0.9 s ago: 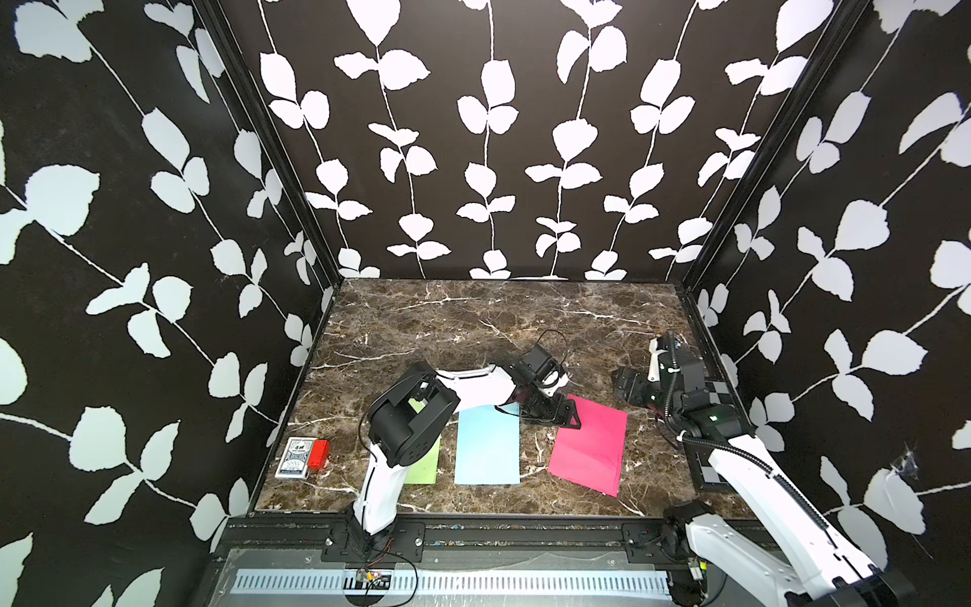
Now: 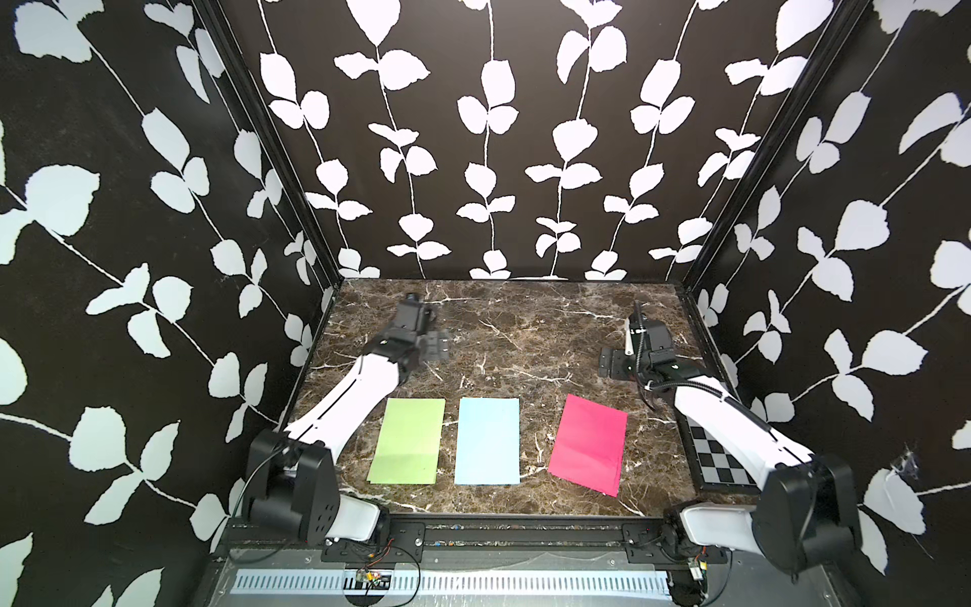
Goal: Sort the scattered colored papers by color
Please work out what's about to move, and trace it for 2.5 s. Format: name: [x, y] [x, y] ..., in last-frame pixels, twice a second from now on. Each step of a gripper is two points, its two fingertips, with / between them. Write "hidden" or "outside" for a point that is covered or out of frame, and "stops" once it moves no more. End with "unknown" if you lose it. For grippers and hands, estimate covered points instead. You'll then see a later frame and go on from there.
robot's left gripper: [404, 342]/[443, 340] [344, 383]/[382, 375] [367, 362]/[404, 361] stops
robot's right gripper: [601, 359]/[640, 361] [610, 357]/[648, 358] [628, 358]/[668, 361] stops

